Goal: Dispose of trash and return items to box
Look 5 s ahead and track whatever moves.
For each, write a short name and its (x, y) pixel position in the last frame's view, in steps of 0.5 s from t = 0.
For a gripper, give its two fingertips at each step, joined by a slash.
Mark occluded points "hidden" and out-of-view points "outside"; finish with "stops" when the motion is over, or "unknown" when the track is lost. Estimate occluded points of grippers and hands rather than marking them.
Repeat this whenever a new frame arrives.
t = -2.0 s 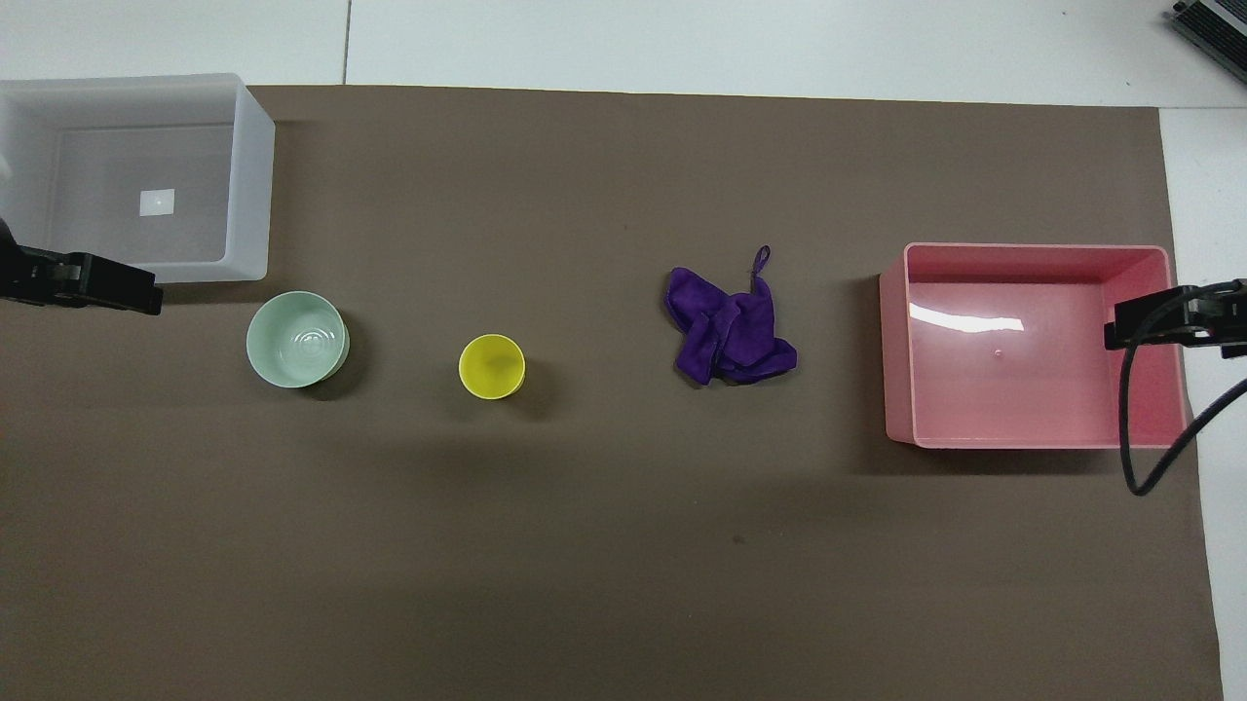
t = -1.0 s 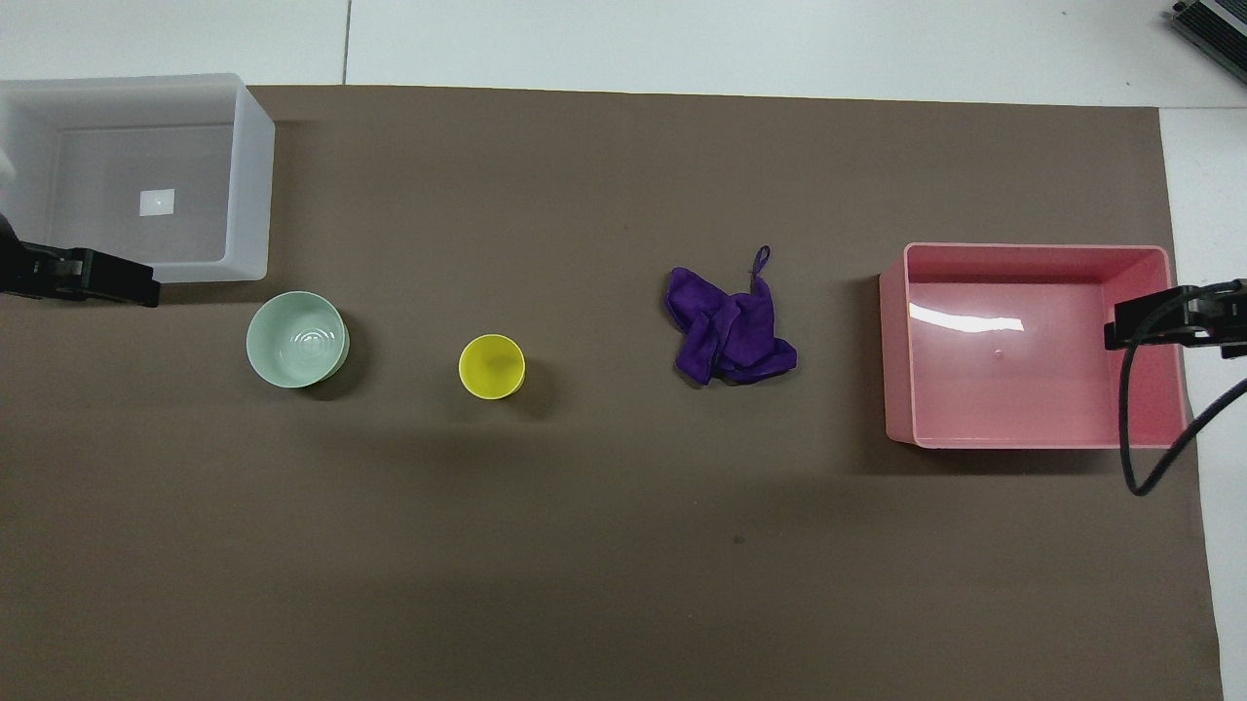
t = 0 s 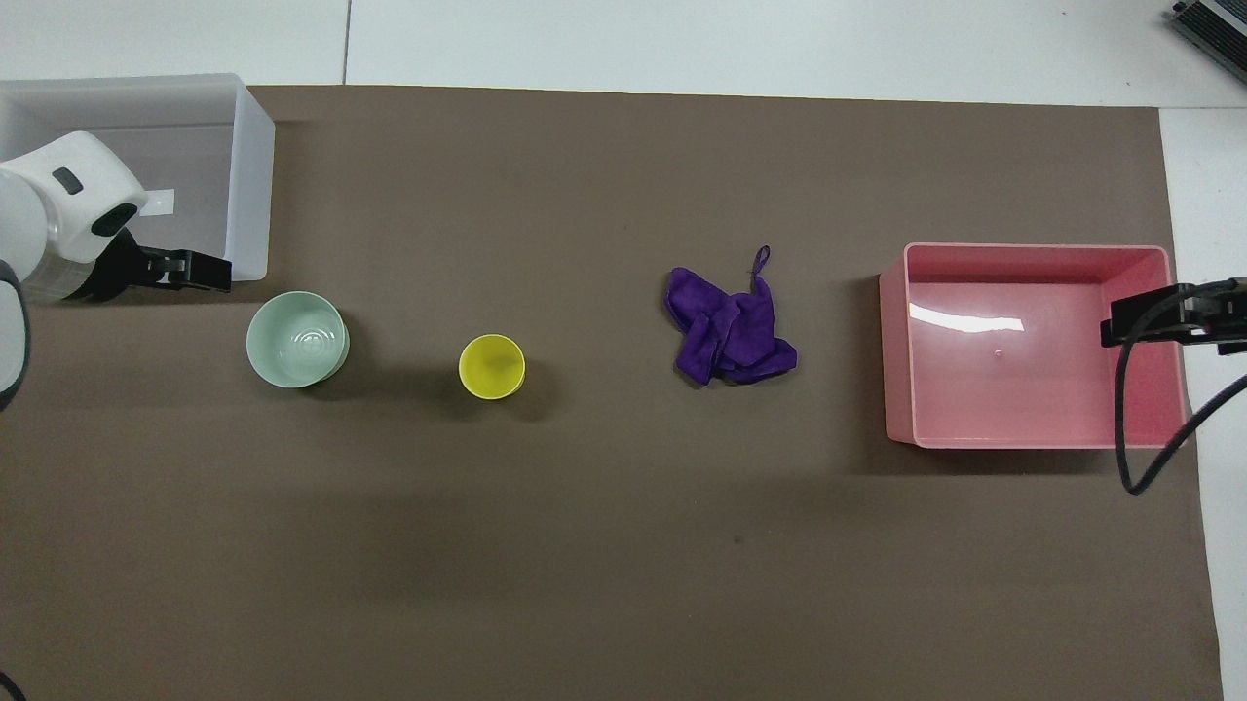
pale green bowl: (298, 339) (298, 339) (298, 339) (301, 325) (285, 308) (213, 247) (125, 161) (129, 160) (150, 167) (158, 172) (158, 179)
robot's left gripper: (255, 291)/(177, 289) (284, 316)/(212, 318) (299, 323)/(244, 328) (277, 325)/(273, 326) (225, 295)/(222, 295) (131, 231)/(128, 232) (91, 179)/(89, 179) (111, 178)/(109, 179) (126, 187)/(123, 188) (135, 184)/(115, 191) (145, 151)/(75, 167)
robot's right gripper: (1170, 329)/(1060, 324) (1014, 325)/(911, 320) (924, 317)/(827, 317) (871, 298)/(785, 299) (795, 315)/(719, 316) (778, 328)/(709, 329) (767, 338)/(701, 342) (769, 344)/(707, 347) (744, 345)/(729, 345) (742, 342)/(730, 342) (753, 328)/(740, 329)

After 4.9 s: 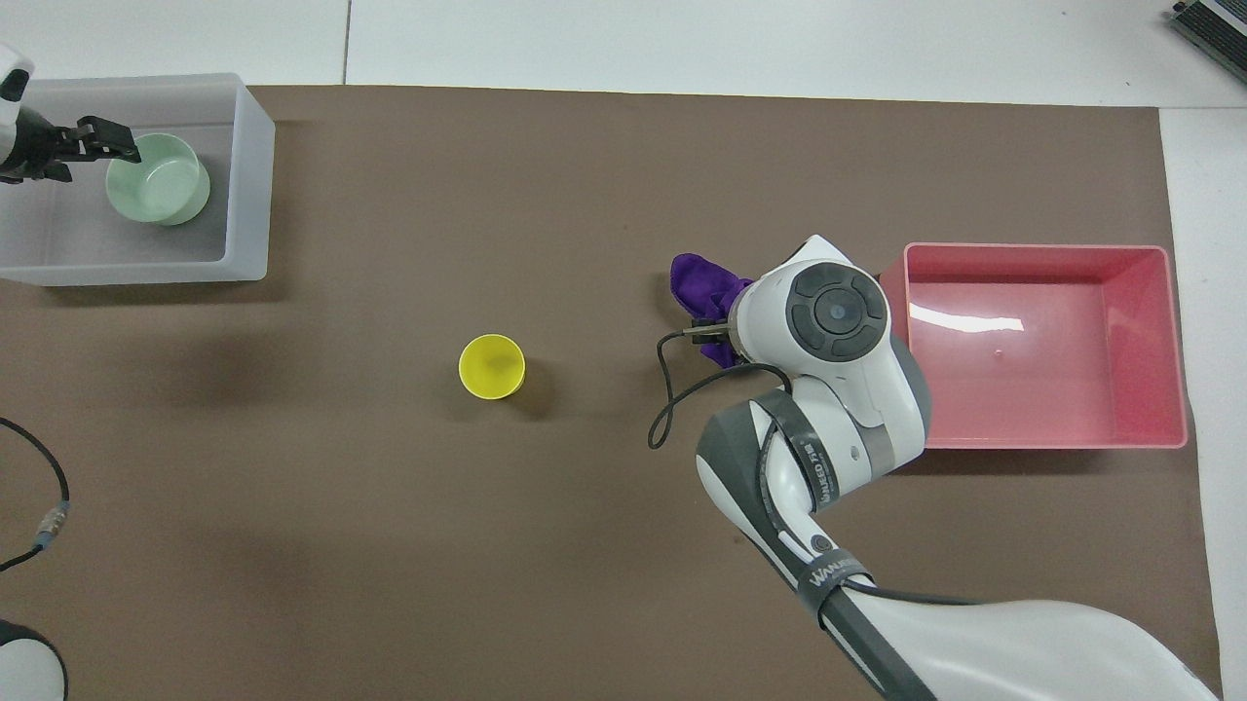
yellow cup: (491, 366) (491, 366) (491, 366) (491, 366) (491, 366) (491, 366) (494, 370) (449, 331) (325, 258) (151, 181) (132, 170)
purple cloth: (735, 312) (752, 298) (780, 288) (863, 276) (920, 275) (1021, 304) (1007, 315) (991, 323) (984, 326) stops
robot's left gripper: (143, 160)/(84, 178) (173, 166)/(94, 175) (315, 253)/(233, 249) (448, 315)/(373, 308) (490, 353)/(420, 343) (497, 368)/(450, 360) (478, 364)/(476, 363) (379, 290)/(377, 290) (204, 220)/(202, 220) (116, 186)/(114, 186) (118, 185)/(116, 185)
robot's right gripper: (747, 333)/(734, 333) (771, 323)/(756, 323) (808, 313)/(793, 312) (885, 303)/(869, 303) (998, 306)/(982, 306) (1047, 326)/(1032, 327) (1018, 348)/(1005, 349) (1005, 347)/(993, 348) (1010, 347)/(986, 349) (1041, 340)/(971, 344) (1047, 329)/(972, 330)

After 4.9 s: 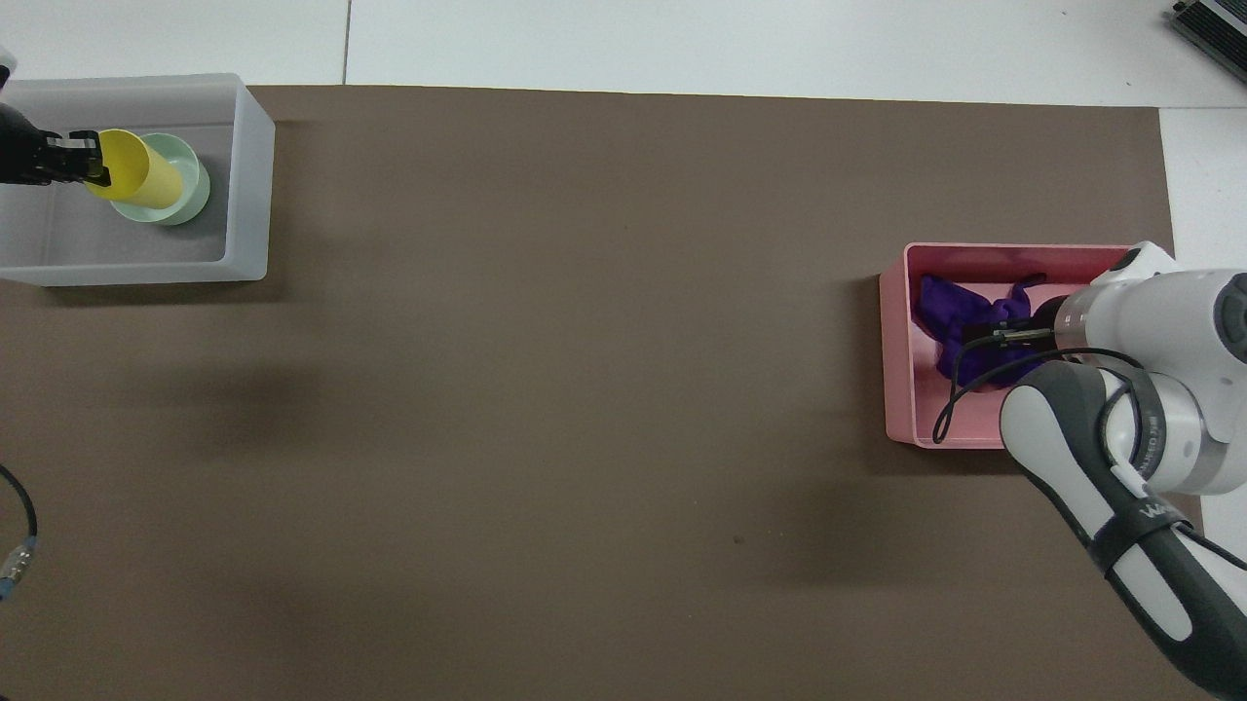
robot's left gripper: (117, 183)/(115, 184) (109, 187)/(107, 187) (134, 186)/(132, 187) (146, 185)/(117, 193) (141, 160)/(67, 161) (180, 203)/(93, 190) (202, 264)/(108, 249) (176, 263)/(76, 247) (186, 287)/(85, 268) (180, 314)/(78, 294) (174, 319)/(71, 301)
robot's right gripper: (1048, 329)/(974, 331) (1075, 321)/(993, 320) (1129, 312)/(1037, 311) (1197, 316)/(1092, 313) outside/(1138, 322) outside/(1136, 327) (1219, 334)/(1106, 331) (1212, 341)/(1100, 338) (1227, 341)/(1111, 338) stops

